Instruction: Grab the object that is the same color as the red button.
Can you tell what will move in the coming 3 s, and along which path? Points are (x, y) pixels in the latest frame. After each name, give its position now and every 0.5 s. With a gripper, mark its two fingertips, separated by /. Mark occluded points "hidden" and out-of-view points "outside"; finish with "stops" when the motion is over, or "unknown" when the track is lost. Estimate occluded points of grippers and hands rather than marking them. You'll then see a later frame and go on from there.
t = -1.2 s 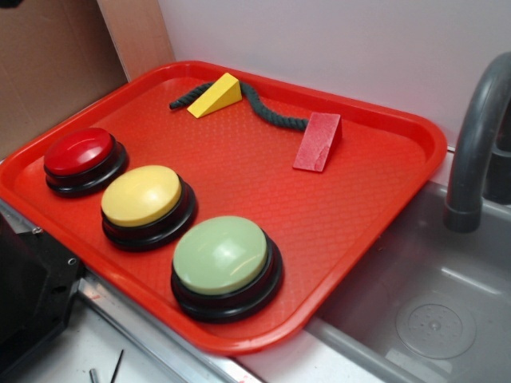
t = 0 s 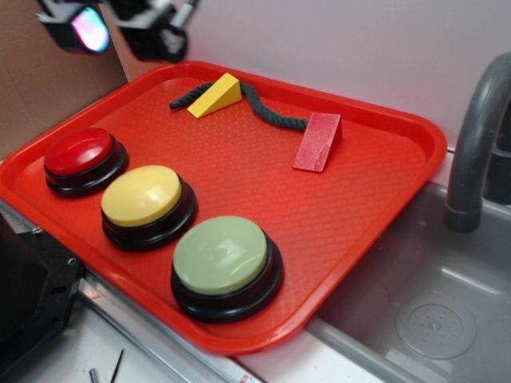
red wedge block: (319, 141) (319, 141) (319, 141) (319, 141) (319, 141) (305, 136) (274, 93)
robot's right gripper: (110, 60)/(172, 66) (227, 103)/(297, 101) (284, 128)/(351, 127) (291, 136)/(353, 138) (292, 139)/(351, 141) (300, 140)/(343, 144) (274, 97)/(317, 110)

